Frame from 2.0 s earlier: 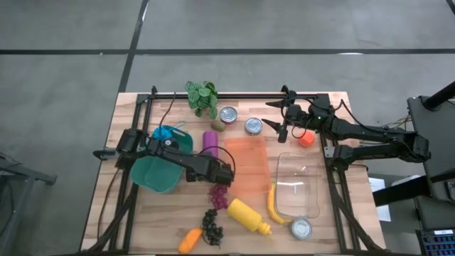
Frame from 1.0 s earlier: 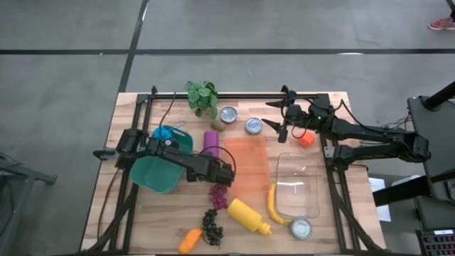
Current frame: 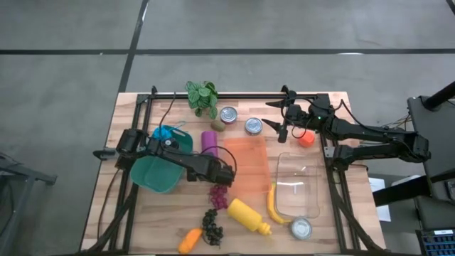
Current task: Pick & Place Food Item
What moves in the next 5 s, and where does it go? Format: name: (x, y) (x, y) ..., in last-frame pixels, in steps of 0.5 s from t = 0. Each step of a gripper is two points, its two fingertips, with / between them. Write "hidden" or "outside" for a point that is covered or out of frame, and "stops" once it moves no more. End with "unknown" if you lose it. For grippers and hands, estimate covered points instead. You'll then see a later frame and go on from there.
purple water bottle: (210, 153) (210, 153) (210, 153) (210, 153) (210, 153) (215, 151) (215, 151) (201, 173) (187, 194) (173, 216) (168, 222)
robot's left gripper: (210, 173)/(215, 173) (210, 174)/(215, 174) (211, 174)/(216, 174) (212, 174)/(215, 174) (213, 174)/(215, 174) (217, 173)/(218, 173) (216, 174)/(218, 174) (209, 187)/(211, 187) (194, 211)/(196, 211) (157, 234)/(159, 235) (146, 240)/(148, 241)

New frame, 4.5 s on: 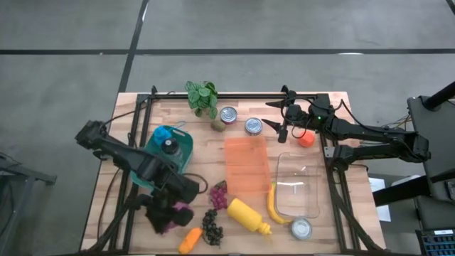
purple water bottle: (173, 216) (168, 222) (164, 227) (160, 232) stops
robot's left gripper: (157, 234)/(159, 235) (146, 240)/(148, 241) (142, 243)/(144, 244) (142, 242)/(144, 244) (141, 242)/(142, 244) (139, 241)/(144, 245) (136, 243)/(144, 249) (130, 247)/(140, 250) (140, 225)/(149, 228) (141, 224)/(150, 226) (143, 227)/(153, 229)

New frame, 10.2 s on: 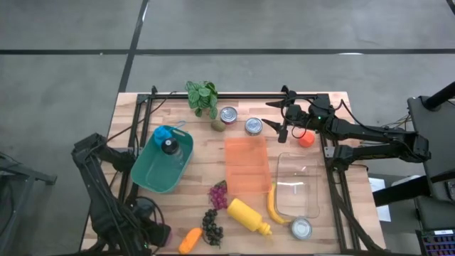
purple water bottle: (156, 234) (158, 225) (159, 216) (157, 205) (154, 188) (155, 177) (153, 174) (151, 172) (151, 173) (150, 175) (148, 178)
robot's left gripper: (148, 229)/(152, 231) (142, 221)/(146, 223) (148, 207)/(152, 208) (140, 189)/(144, 188) (134, 172)/(137, 171) (133, 161)/(136, 159) (131, 158)/(134, 156) (131, 157)/(134, 155) (132, 158)/(135, 156) (132, 161)/(135, 159) (130, 166)/(133, 164)

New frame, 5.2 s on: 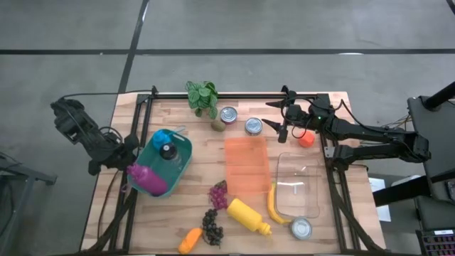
purple water bottle: (148, 179) (148, 179) (149, 179) (148, 181) (148, 182) (149, 184) (150, 187) (151, 188) (153, 188) stops
robot's left gripper: (130, 167)/(133, 165) (131, 168)/(135, 165) (132, 168)/(136, 166) (132, 168)/(135, 166) (132, 171)/(136, 169) (136, 176)/(139, 173) (138, 179)/(141, 177) (141, 179)/(144, 177) (143, 182)/(147, 179) (147, 184)/(151, 181) (148, 183)/(152, 180)

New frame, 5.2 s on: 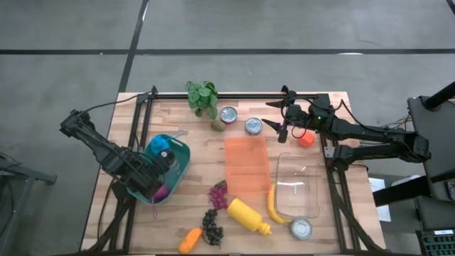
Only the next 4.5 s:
robot's left gripper: (147, 184)/(154, 180) (146, 185)/(155, 180) (152, 181)/(160, 177) (183, 147)/(188, 153) (205, 170)/(206, 182) (205, 169)/(207, 181) (177, 143)/(180, 151) (154, 124)/(157, 132) stops

